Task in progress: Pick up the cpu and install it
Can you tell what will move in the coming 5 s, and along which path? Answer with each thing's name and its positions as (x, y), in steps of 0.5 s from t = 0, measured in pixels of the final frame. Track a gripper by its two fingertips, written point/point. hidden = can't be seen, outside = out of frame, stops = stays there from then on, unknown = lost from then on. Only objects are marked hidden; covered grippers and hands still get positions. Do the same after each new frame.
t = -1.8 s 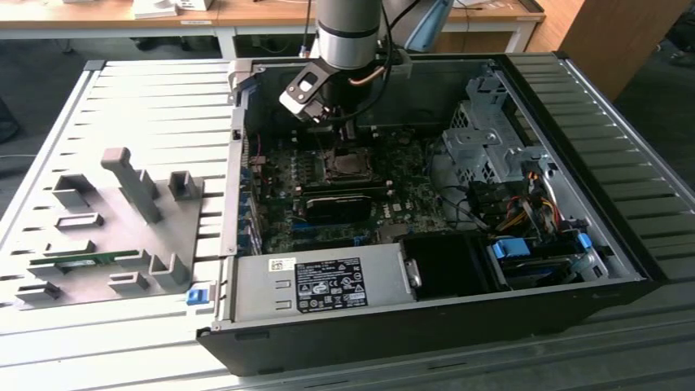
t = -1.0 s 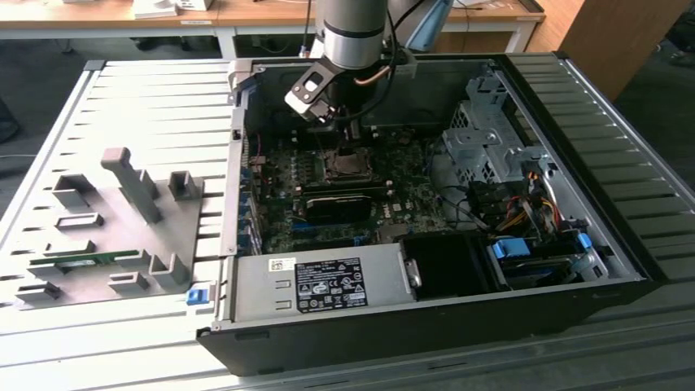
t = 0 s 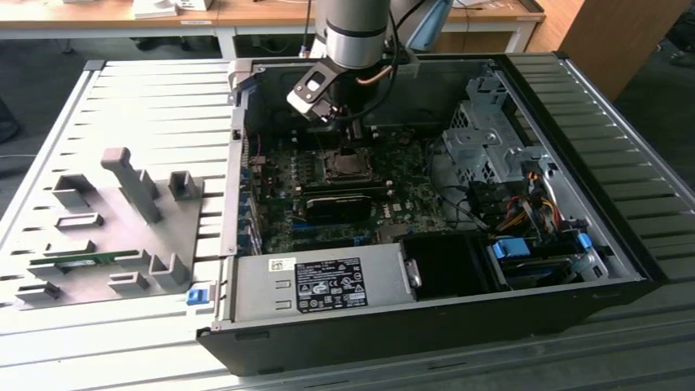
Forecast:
gripper: (349, 160)/(349, 160) (350, 159)/(349, 159) (350, 157)/(349, 156) (350, 154)/(350, 154) (350, 150)/(350, 150) (350, 147)/(350, 146) (350, 144)/(350, 143) (350, 140)/(350, 139) (350, 135)/(350, 135) stops

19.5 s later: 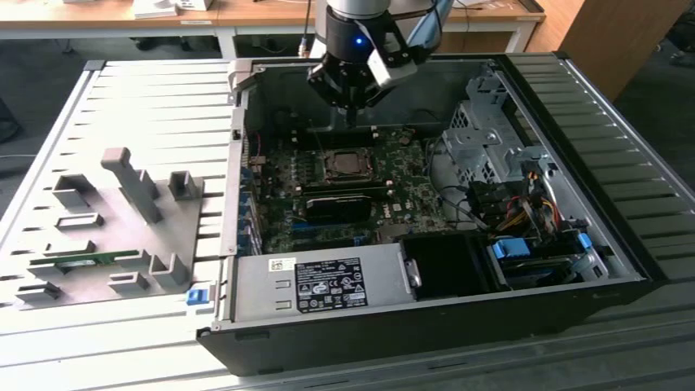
gripper: (352, 131)/(351, 131) (352, 132)/(352, 132) (352, 132)/(352, 132) (344, 134)/(344, 134) (343, 136)/(342, 136) (338, 138)/(338, 138) (335, 139)/(334, 139) (334, 140)/(333, 140) stops

